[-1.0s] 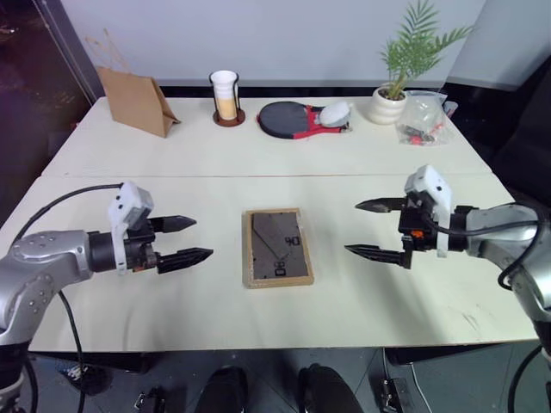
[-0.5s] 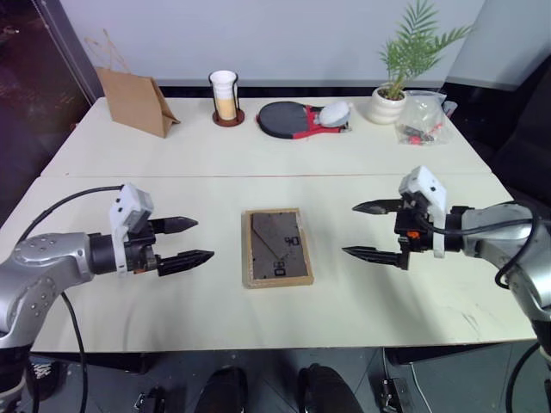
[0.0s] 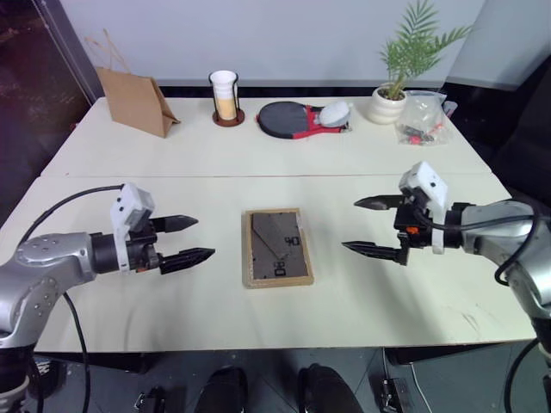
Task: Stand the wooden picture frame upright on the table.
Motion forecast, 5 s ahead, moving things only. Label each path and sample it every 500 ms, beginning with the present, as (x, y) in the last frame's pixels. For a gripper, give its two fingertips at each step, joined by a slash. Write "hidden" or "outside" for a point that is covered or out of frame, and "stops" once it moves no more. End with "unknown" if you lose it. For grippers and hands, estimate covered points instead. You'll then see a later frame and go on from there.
wooden picture frame: (277, 248) (277, 248) (277, 248) (268, 257) (268, 257) (264, 258) (260, 250) (265, 230) (267, 218) (269, 224) (258, 221)
left gripper: (199, 221)/(216, 250) (222, 232)/(224, 235) (240, 252)/(241, 255) (236, 266)/(237, 268) (232, 263)/(236, 264) (236, 272)/(241, 269) (244, 266)/(249, 263) (248, 250)/(252, 245) (251, 238)/(255, 234) (251, 245)/(256, 241) (243, 242)/(246, 237)
right gripper: (354, 204)/(341, 244) (329, 226)/(328, 229) (308, 247)/(307, 250) (300, 254)/(299, 256) (311, 256)/(310, 259) (305, 260)/(304, 263) (295, 260)/(295, 262) (307, 246)/(306, 249) (282, 176)/(269, 207) (266, 189)/(250, 219) (269, 180)/(253, 213)

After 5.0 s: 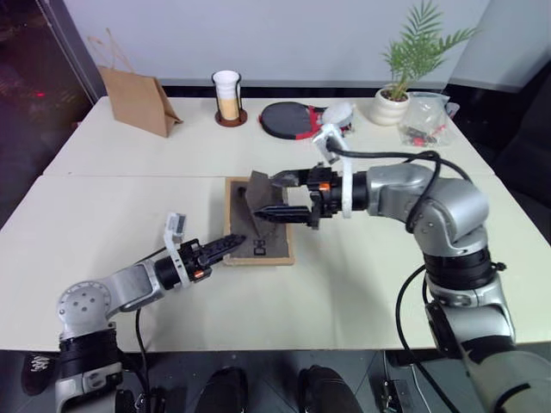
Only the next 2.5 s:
wooden picture frame: (258, 221) (258, 215) (262, 215) (263, 220) (270, 191) (269, 207)
left gripper: (243, 242)/(246, 237) (241, 236)/(245, 231) (245, 235)/(250, 230) (238, 243)/(251, 225) (182, 209)/(204, 226) (189, 213)/(211, 235)
right gripper: (269, 180)/(253, 213) (333, 145)/(322, 188) (299, 165)/(296, 188) (269, 186)/(273, 194) (279, 214)/(275, 224) (277, 234)/(273, 242)

